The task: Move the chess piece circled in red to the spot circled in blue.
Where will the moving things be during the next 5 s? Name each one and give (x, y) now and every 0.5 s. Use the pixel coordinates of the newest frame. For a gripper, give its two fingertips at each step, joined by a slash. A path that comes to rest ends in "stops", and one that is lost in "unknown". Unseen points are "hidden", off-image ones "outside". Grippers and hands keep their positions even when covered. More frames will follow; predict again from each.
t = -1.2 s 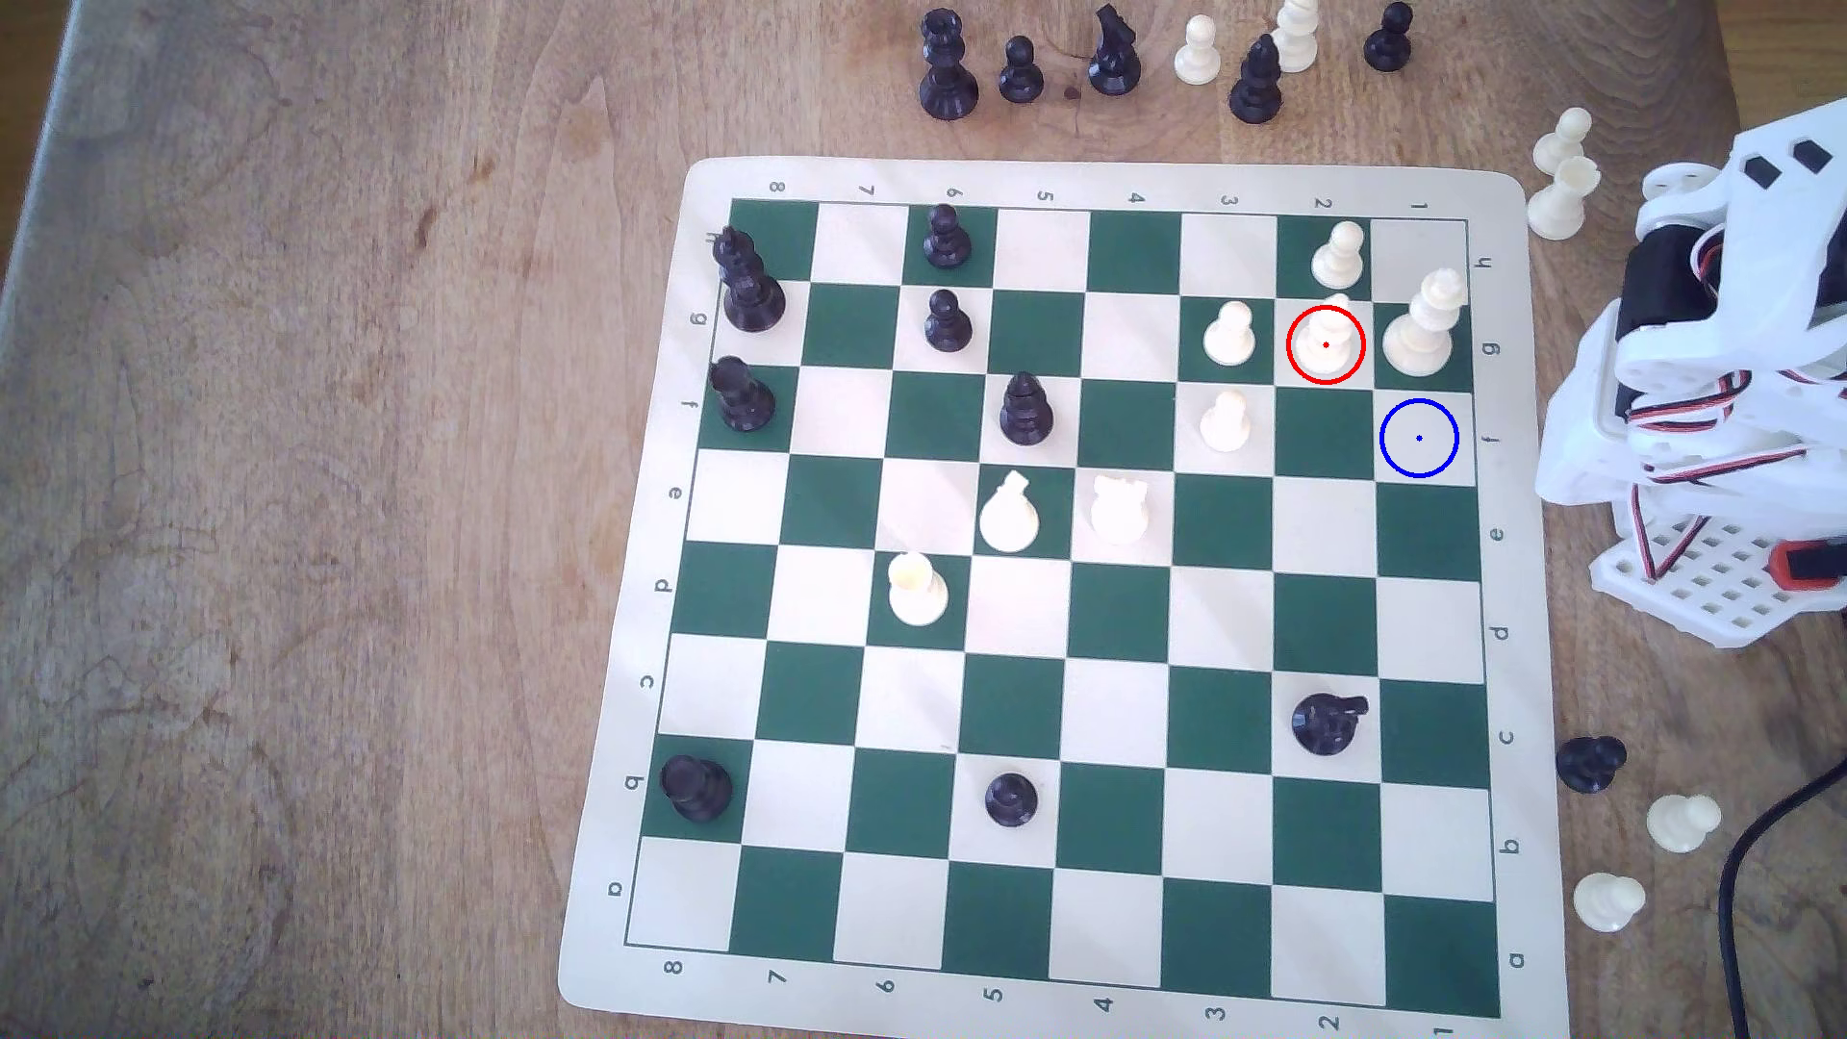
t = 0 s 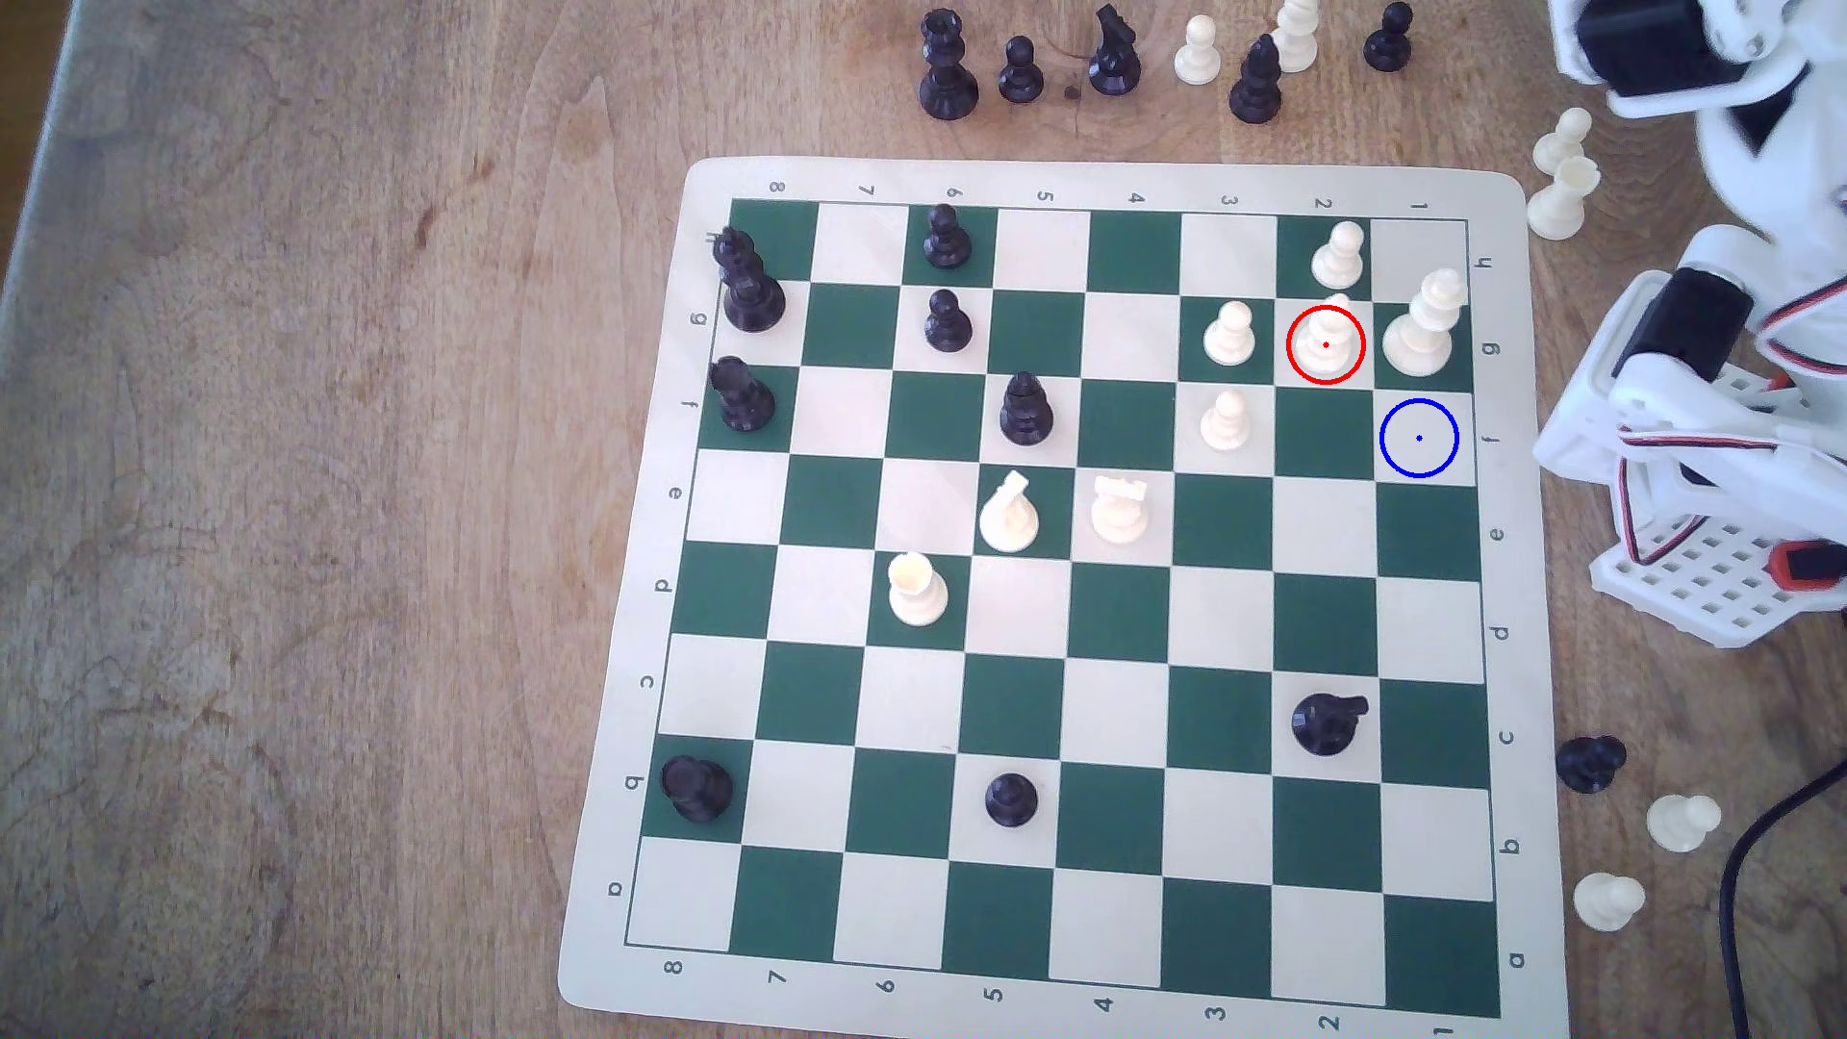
white chess bishop: (1328, 335) (1328, 335) (1328, 335) (1328, 335) (1328, 335) (1328, 335) (1328, 335) (1335, 342) (1371, 378) (1405, 413) (1423, 430)
gripper: outside outside (1348, 155)/(1360, 142) (1339, 262)/(1363, 233) (1340, 320)/(1366, 284) (1325, 335)/(1346, 303) (1310, 333)/(1329, 303) (1309, 336)/(1318, 321) (1329, 363)/(1335, 346) (1404, 422)/(1407, 403) (1423, 441)/(1426, 423)

